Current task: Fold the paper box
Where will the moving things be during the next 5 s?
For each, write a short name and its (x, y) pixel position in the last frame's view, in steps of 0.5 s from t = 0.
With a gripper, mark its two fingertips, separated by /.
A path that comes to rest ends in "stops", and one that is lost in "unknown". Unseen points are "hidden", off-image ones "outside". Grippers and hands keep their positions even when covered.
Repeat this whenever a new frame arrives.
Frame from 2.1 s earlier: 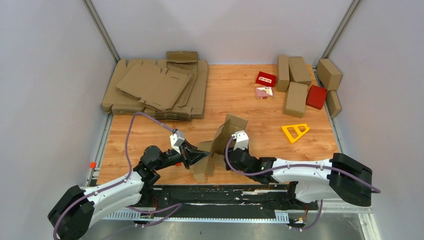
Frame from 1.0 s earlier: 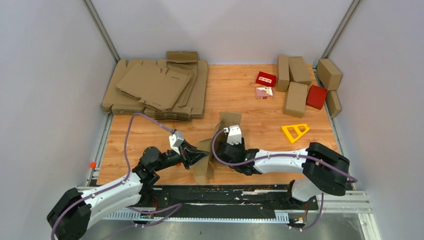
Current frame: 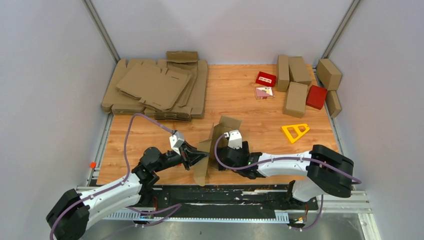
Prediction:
brown cardboard box being folded: (218, 149) (217, 150) (217, 149) (219, 146) (224, 139) (223, 133) (220, 130) (216, 130) stops
robot's left gripper: (209, 153)/(209, 153) (209, 153)/(209, 153) (209, 153)/(209, 153) (210, 150)/(210, 150) (213, 140)/(213, 140) (206, 121)/(219, 128) (192, 130)/(206, 136) (201, 168)/(211, 171) (210, 165)/(211, 165) (213, 161)/(213, 161) (209, 156)/(209, 156)
robot's right gripper: (220, 162)/(239, 157) (218, 165)/(237, 158) (220, 165)/(238, 158) (222, 161)/(241, 155) (226, 155)/(246, 149) (242, 148)/(261, 143) (242, 149)/(262, 144) (236, 135)/(254, 133) (240, 125)/(254, 125) (238, 124)/(248, 124) (236, 140)/(247, 139)

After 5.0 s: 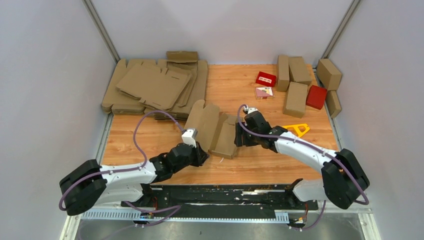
brown cardboard box being folded: (213, 130) (211, 131) (211, 131) (211, 129) (211, 125) (222, 129) (221, 129) (220, 128) (218, 125) (218, 123) (220, 119)
robot's left gripper: (208, 155)/(209, 155) (197, 155)/(208, 159) (194, 155)/(207, 157) (201, 146)/(214, 149) (203, 143)/(215, 147) (197, 138)/(211, 145) (193, 142)/(206, 149) (194, 144)/(208, 151) (196, 144)/(210, 148) (193, 141)/(207, 143) (192, 136)/(206, 136)
robot's right gripper: (235, 142)/(247, 141) (231, 146)/(246, 145) (229, 149)/(242, 149) (223, 147)/(234, 148) (217, 156)/(228, 155) (203, 168)/(218, 163) (217, 150)/(233, 144) (220, 144)/(235, 138) (226, 149)/(232, 145) (221, 157)/(223, 156) (212, 143)/(213, 142)

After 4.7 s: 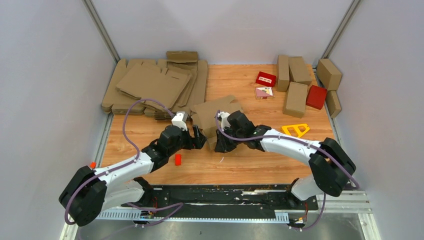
brown cardboard box being folded: (219, 122) (221, 117) (224, 113) (226, 112) (228, 112) (229, 111) (229, 112) (229, 114) (228, 124) (227, 129) (227, 125)
robot's left gripper: (192, 137)/(206, 138) (192, 134)/(206, 135) (194, 127)/(207, 128) (195, 121)/(205, 121) (199, 113)/(209, 112) (203, 112)/(208, 111) (200, 108)/(210, 107) (195, 109)/(204, 108) (193, 116)/(202, 115) (191, 124)/(201, 124) (197, 136)/(207, 137)
robot's right gripper: (215, 150)/(217, 149) (212, 139)/(214, 138) (211, 129)/(215, 128) (213, 120)/(219, 119) (215, 111)/(222, 110) (215, 113)/(222, 112) (215, 105)/(227, 103) (213, 112)/(222, 109) (209, 132)/(217, 127) (210, 153)/(219, 145) (210, 158)/(220, 149)

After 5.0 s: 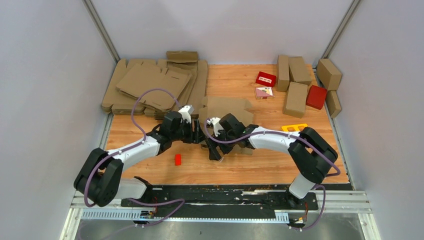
brown cardboard box being folded: (227, 125) (226, 129) (226, 133) (227, 136) (226, 135) (224, 134) stops
robot's left gripper: (197, 137)/(207, 138) (201, 140)/(201, 140) (198, 143)/(198, 143) (197, 138)/(204, 141) (197, 141)/(198, 141) (194, 141)/(199, 144) (191, 141)/(202, 145) (190, 137)/(202, 140) (193, 145)/(200, 148) (198, 147)/(205, 150) (198, 147)/(205, 150)
robot's right gripper: (210, 158)/(220, 149) (209, 155)/(219, 146) (221, 145)/(235, 135) (237, 152)/(254, 146) (240, 151)/(257, 146) (241, 154)/(258, 150) (245, 152)/(259, 150) (254, 143)/(259, 143) (241, 142)/(245, 141) (233, 145)/(238, 144) (233, 143)/(246, 141)

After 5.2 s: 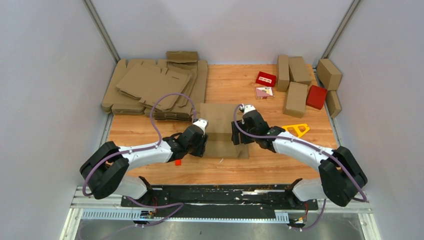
brown cardboard box being folded: (222, 131) (221, 131) (220, 132) (219, 133) (218, 133) (218, 133) (218, 134) (217, 135) (215, 135) (212, 132) (209, 130)
robot's left gripper: (197, 147)/(204, 150) (197, 148)/(203, 150) (196, 148)/(202, 150) (196, 149)/(204, 151) (192, 143)/(207, 148) (179, 137)/(197, 140) (186, 144)/(195, 146) (193, 147)/(193, 147) (192, 148)/(192, 148) (192, 147)/(192, 147) (189, 145)/(189, 145)
robot's right gripper: (232, 139)/(245, 136) (234, 138)/(236, 138) (235, 140)/(236, 140) (235, 141)/(236, 141) (233, 141)/(234, 141) (233, 141)/(234, 141) (233, 142)/(234, 141) (226, 143)/(233, 142) (226, 141)/(244, 138) (230, 149)/(249, 147) (230, 146)/(249, 144)

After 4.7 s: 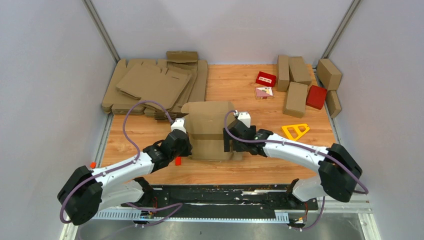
brown cardboard box being folded: (210, 131) (208, 130) (208, 130) (211, 133) (215, 136) (217, 137) (216, 137) (214, 134) (206, 127) (200, 121) (201, 122)
robot's left gripper: (191, 146)/(191, 146) (189, 144)/(189, 144) (188, 145)/(188, 145) (190, 145)/(190, 145) (191, 147)/(191, 147) (192, 147)/(192, 147) (192, 148)/(192, 148) (192, 147)/(192, 147) (188, 145)/(188, 145) (184, 135)/(184, 135) (184, 133)/(184, 133)
robot's right gripper: (227, 146)/(246, 144) (232, 145)/(250, 142) (230, 144)/(248, 140) (236, 151)/(247, 145) (230, 156)/(238, 148) (222, 161)/(228, 154) (225, 154)/(236, 146) (243, 152)/(249, 153) (241, 137)/(247, 148) (237, 129)/(241, 141) (231, 124)/(234, 136)

